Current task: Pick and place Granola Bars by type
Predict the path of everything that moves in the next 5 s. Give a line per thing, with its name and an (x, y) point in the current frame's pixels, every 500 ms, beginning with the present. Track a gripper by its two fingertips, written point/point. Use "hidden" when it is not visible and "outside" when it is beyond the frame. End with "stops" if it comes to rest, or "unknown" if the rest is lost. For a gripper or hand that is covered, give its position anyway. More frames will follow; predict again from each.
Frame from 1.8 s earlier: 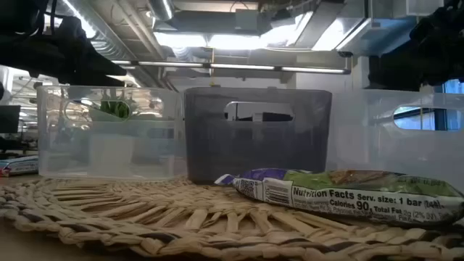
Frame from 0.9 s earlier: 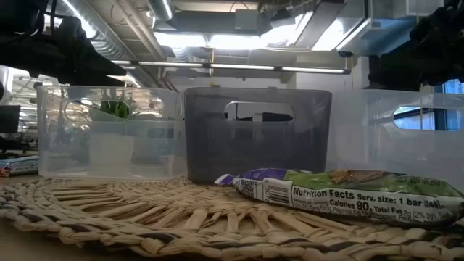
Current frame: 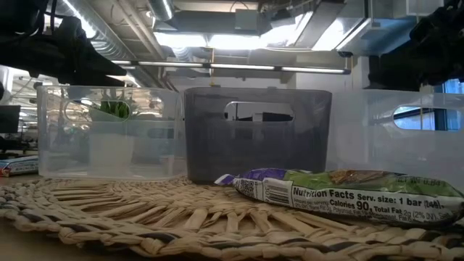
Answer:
robot's right gripper: (379, 65)/(368, 78) (377, 62)/(367, 76) (365, 71)/(363, 84) (363, 73)/(363, 86) (363, 62)/(362, 77) (362, 16)/(362, 32) (414, 67)/(429, 74) (438, 129)/(456, 133) (446, 162)/outside (457, 192)/outside outside

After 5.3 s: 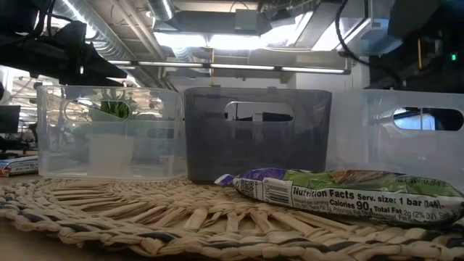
green and red granola bar: hidden (412, 71) (382, 100) (383, 140) (381, 167) stops
robot's right gripper: outside (394, 82)/(401, 86) (352, 111)/(359, 115) (358, 139)/(365, 142) (356, 138)/(368, 143) (339, 85)/(350, 98) outside outside (357, 0)/(346, 39) (407, 142)/(385, 150) (351, 143)/(348, 150)

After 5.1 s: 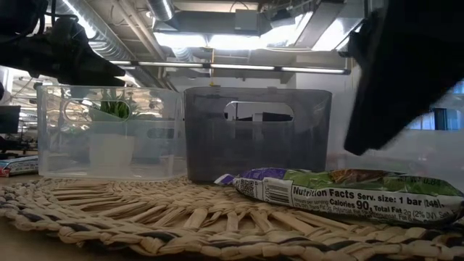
green and purple granola bar: (344, 195) (344, 195) (345, 196) (343, 194) (327, 154) (277, 26) (268, 67) (259, 116) (255, 121) (251, 138) (248, 159)
robot's left gripper: (124, 84)/(124, 75) (124, 84)/(124, 75) (124, 84)/(124, 75) (124, 84)/(124, 75) (125, 83)/(125, 73) (123, 46)/(114, 31) (122, 39)/(113, 24) (122, 39)/(113, 25) (122, 39)/(113, 25) (122, 38)/(113, 25) (125, 23)/(117, 10)
robot's right gripper: (365, 146)/(354, 153) (358, 168)/(352, 164) (366, 203)/(363, 191) (395, 240)/(387, 225) (384, 194)/(378, 192) (275, 20)/(284, 33) (271, 75)/(280, 77) (263, 125)/(272, 125) (246, 129)/(256, 129) (244, 126)/(258, 127) (272, 39)/(281, 51)

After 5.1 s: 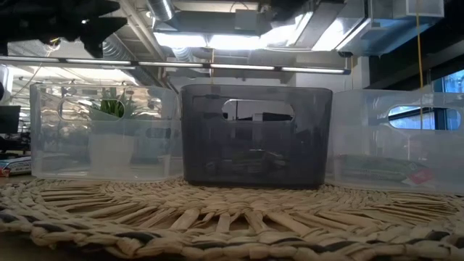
blue and orange granola bar: hidden hidden hidden hidden hidden hidden hidden hidden (82, 21) (133, 66) (129, 118)
robot's left gripper: (128, 19)/(121, 7) (157, 17)/(155, 9) (127, 20)/(129, 8) outside outside outside outside outside (115, 20)/(126, 12) (157, 86)/(166, 83) (144, 130)/(153, 131)
robot's right gripper: (277, 10)/(283, 25) outside/(306, 9) (334, 17)/(331, 31) (325, 30)/(324, 40) (324, 33)/(322, 43) (324, 33)/(323, 42) (324, 33)/(323, 42) (324, 33)/(323, 42) (324, 33)/(323, 42) (325, 34)/(323, 43) (327, 38)/(325, 47)

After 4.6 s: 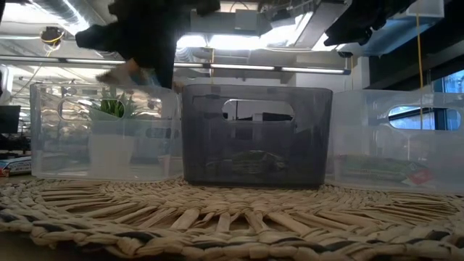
blue and orange granola bar: (138, 78) (126, 127) (122, 148) (121, 156) (120, 161) stops
robot's left gripper: (155, 95)/(164, 93) (142, 137)/(150, 138) (140, 146)/(148, 148) (135, 147)/(146, 149) (144, 106)/(161, 104) (162, 49)/(172, 42) (149, 6)/outside (147, 14)/outside (151, 20)/(151, 3) stops
robot's right gripper: (326, 35)/(324, 45) (327, 38)/(325, 47) (327, 38)/(325, 47) (327, 38)/(325, 47) (327, 37)/(326, 46) (329, 15)/(326, 32) (302, 21)/(304, 38) (317, 25)/(324, 38) outside outside outside

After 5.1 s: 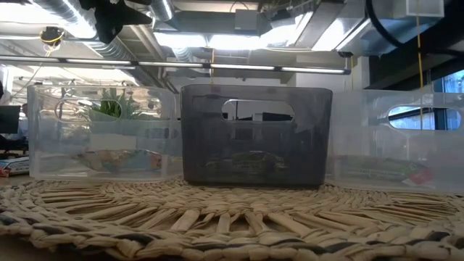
robot's left gripper: (151, 21)/(151, 5) (151, 21)/(151, 5) (151, 21)/(151, 5) (151, 21)/(151, 4) (151, 21)/(151, 4) outside outside outside outside outside outside

